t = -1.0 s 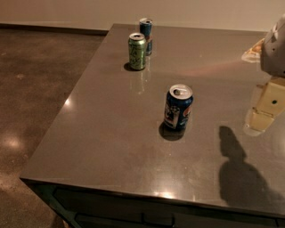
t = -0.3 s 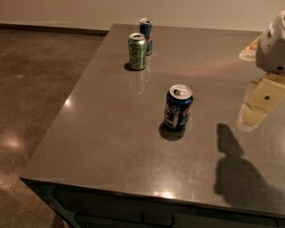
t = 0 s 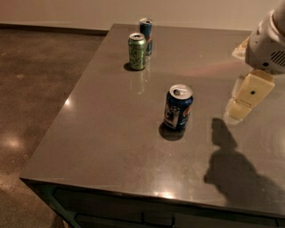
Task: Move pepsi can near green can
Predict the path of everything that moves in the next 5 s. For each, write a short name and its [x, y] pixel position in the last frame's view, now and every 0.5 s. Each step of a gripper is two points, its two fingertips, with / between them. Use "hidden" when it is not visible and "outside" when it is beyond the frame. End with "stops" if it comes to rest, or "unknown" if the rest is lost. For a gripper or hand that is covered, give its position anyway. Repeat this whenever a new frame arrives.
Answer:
blue pepsi can: [179, 108] [179, 108] [179, 108] [179, 108] [179, 108] [179, 107] [176, 99] [172, 86] [163, 69] [150, 56] [143, 53]
robot gripper: [230, 121]/[234, 54] [206, 122]/[213, 61] [192, 124]/[201, 66] [184, 126]/[193, 69] [176, 127]/[184, 69] [173, 115]/[175, 84] [169, 102]/[170, 81] [165, 88]/[167, 68] [155, 69]/[157, 51] [141, 56]/[144, 39] [134, 51]/[138, 36]

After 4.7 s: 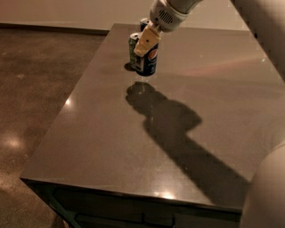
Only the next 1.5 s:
blue pepsi can: [147, 54] [142, 53] [144, 57] [148, 61]
robot gripper: [138, 53]/[141, 37] [133, 50]/[136, 35] [135, 53]/[139, 38] [139, 57]/[143, 42]

